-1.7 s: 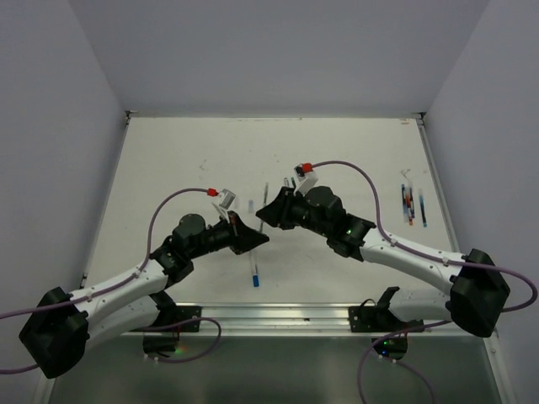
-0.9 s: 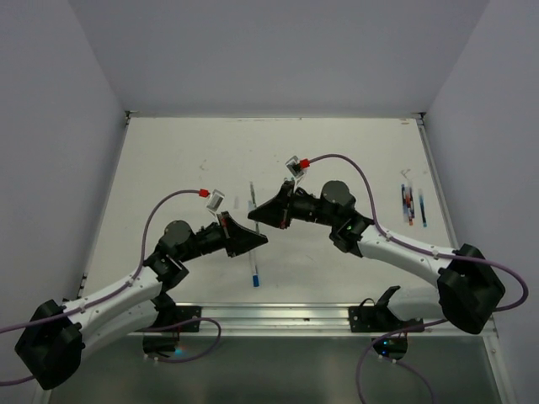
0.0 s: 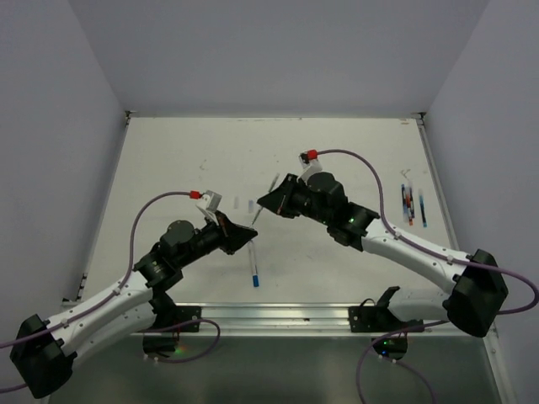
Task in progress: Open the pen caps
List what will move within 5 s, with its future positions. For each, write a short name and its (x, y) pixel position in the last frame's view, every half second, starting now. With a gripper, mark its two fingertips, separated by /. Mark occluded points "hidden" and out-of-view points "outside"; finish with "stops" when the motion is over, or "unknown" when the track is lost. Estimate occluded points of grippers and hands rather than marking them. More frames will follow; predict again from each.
grey-green pen: (265, 199) (288, 184) (309, 181) (316, 185) (313, 188) (309, 189) stops
clear pen cap: (252, 226) hidden hidden hidden hidden hidden hidden hidden (226, 205) stops
white marker: (253, 261) (253, 261) (253, 261) (253, 261) (253, 261) (253, 261) (253, 261) (253, 261) (253, 261) (255, 259) (266, 244)
blue marker cap: (255, 280) (255, 280) (255, 280) (255, 280) (255, 280) (255, 280) (255, 280) (255, 280) (255, 280) (260, 277) (269, 263)
robot's left gripper: (255, 230)/(256, 230) (244, 234)/(245, 234) (213, 199)/(214, 199) (206, 202)/(206, 202) (215, 207)/(215, 207) (222, 204)/(223, 204) (220, 203)/(228, 201) (217, 206)/(227, 203) (201, 202)/(217, 197) (198, 216)/(213, 211) (214, 219)/(227, 217)
robot's right gripper: (261, 200)/(262, 200) (292, 175)/(292, 176) (311, 186)/(313, 186) (315, 189)/(316, 189) (311, 190)/(312, 190) (308, 190)/(310, 190) (304, 191)/(313, 191) (305, 192)/(318, 191) (261, 236)/(287, 227) (250, 258)/(261, 253) (263, 238)/(264, 238)

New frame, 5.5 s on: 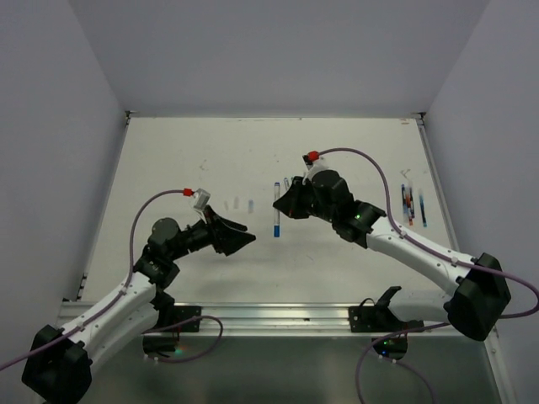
white marker: (276, 207) (265, 210) (265, 209) (266, 208) (277, 204) (291, 197) (306, 190) (317, 191) stops
blue marker cap: (276, 231) (265, 235) (263, 233) (261, 232) (255, 225) (239, 219) (224, 212) hidden hidden hidden hidden
robot's left gripper: (247, 228)/(255, 236) (261, 234)/(267, 243) (265, 237)/(269, 241) (265, 235)/(266, 235) (260, 226)/(261, 226) (271, 249)/(272, 250) (249, 223)/(251, 224) (209, 214)/(211, 213) (203, 215)/(205, 214) (213, 206)/(215, 205) (215, 205)/(220, 203)
robot's right gripper: (277, 203)/(277, 203) (264, 207)/(265, 207) (261, 207)/(262, 207) (265, 205)/(265, 205) (273, 199)/(274, 199) (292, 174)/(293, 174) (300, 164)/(301, 165) (319, 199)/(320, 199) (318, 191)/(318, 191) (316, 185)/(317, 185) (315, 187)/(317, 187)

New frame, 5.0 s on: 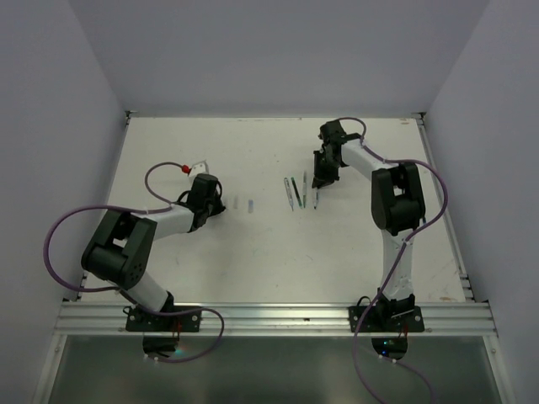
dark blue pen: hidden hidden hidden hidden (404, 201) (404, 201) (404, 201) (404, 201) (404, 201) (401, 197) (395, 194)
clear pen cap: hidden hidden hidden hidden (405, 216) (405, 216) (405, 216) (405, 216) (405, 216) (400, 213) (394, 212)
robot's left gripper: (215, 205)/(220, 203) (214, 205)/(223, 202) (210, 213)/(228, 206) (217, 213)/(236, 206) (221, 216)/(239, 211) stops
robot's right gripper: (315, 186)/(318, 187) (313, 186)/(319, 187) (321, 165)/(339, 167) (356, 181)/(384, 183) (392, 189)/(414, 196) (396, 198)/(407, 202) (397, 201)/(409, 205) (397, 204)/(408, 208) (397, 205)/(407, 209) (399, 207)/(404, 208) (395, 204)/(398, 205)

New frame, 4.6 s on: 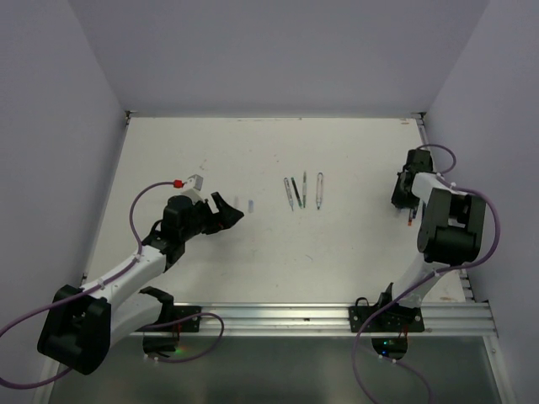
dark blue pen: (400, 196) (393, 194) (347, 170) (313, 177) (298, 176) (291, 175) (287, 178) (287, 176) (291, 179) (287, 177) (296, 164)
clear pen cap: (398, 212) (392, 211) (346, 189) (312, 198) (298, 197) (291, 198) (287, 201) (286, 199) (288, 201) (283, 214) (276, 209)
robot's left gripper: (224, 218)/(242, 213) (223, 218)/(241, 214) (241, 210)/(253, 213) (263, 217)/(270, 225) (275, 217)/(281, 223) (286, 202)/(292, 207) (290, 201)/(296, 205) (293, 200)/(293, 200) (295, 205)/(295, 206) (290, 211)/(290, 211) (283, 232)/(283, 232)
robot's right gripper: (397, 205)/(401, 206) (391, 205)/(394, 205) (345, 179)/(347, 180) (311, 189)/(313, 190) (295, 185)/(297, 185) (290, 186)/(291, 186) (286, 190)/(287, 191) (284, 188)/(286, 189) (284, 189)/(286, 189) (281, 192)/(281, 192) (286, 175)/(286, 175)

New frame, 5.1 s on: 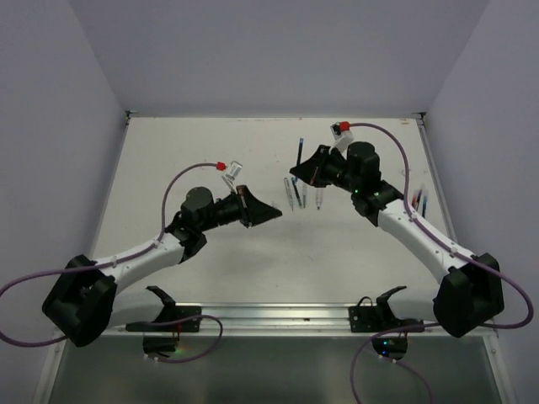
dark blue pen: (299, 161) (332, 186) (331, 188) stops
robot's left gripper: (280, 211)/(280, 211) (200, 203)/(201, 202) (195, 212)/(196, 212) (201, 210)/(202, 210) (202, 207)/(208, 205) (200, 207)/(209, 203) (202, 200)/(212, 195) (226, 210)/(237, 208) (244, 213)/(255, 214) (249, 216)/(259, 217) (250, 217)/(260, 218)
robot's right gripper: (293, 170)/(294, 170) (330, 197)/(331, 197) (329, 196)/(330, 196) (329, 195)/(330, 195) (328, 195)/(330, 195) (327, 195)/(331, 195) (330, 187)/(337, 188) (368, 170)/(380, 173) (398, 192)/(409, 197) (409, 198)/(420, 203) (409, 202)/(420, 207)

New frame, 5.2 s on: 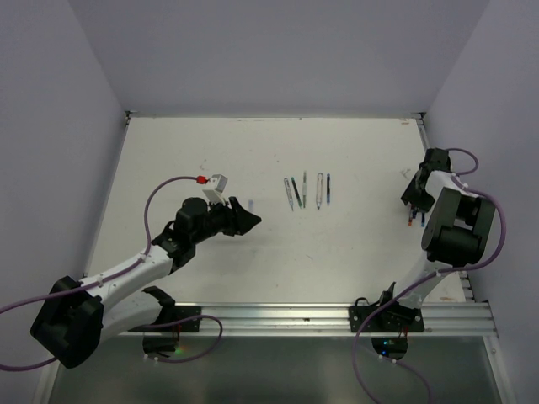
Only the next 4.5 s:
orange-red pen: (412, 207) (410, 207) (409, 206) (408, 205) (408, 205) (405, 203) (358, 207) (313, 213) (294, 214) (281, 224)
robot's left gripper: (250, 217)/(260, 218) (250, 217)/(260, 219) (251, 217)/(261, 218) (251, 217)/(261, 218) (251, 218)/(262, 219) (251, 218)/(262, 219) (251, 209)/(262, 210) (260, 197)/(269, 198) (264, 210)/(272, 210) (267, 206)/(276, 205)
robot's right gripper: (408, 204)/(418, 210) (407, 206)/(416, 211) (407, 206)/(416, 211) (406, 201)/(417, 206) (403, 205)/(412, 209) (404, 204)/(405, 204) (362, 186)/(364, 186) (312, 214)/(313, 213) (293, 214)/(294, 214) (279, 223)/(280, 222)

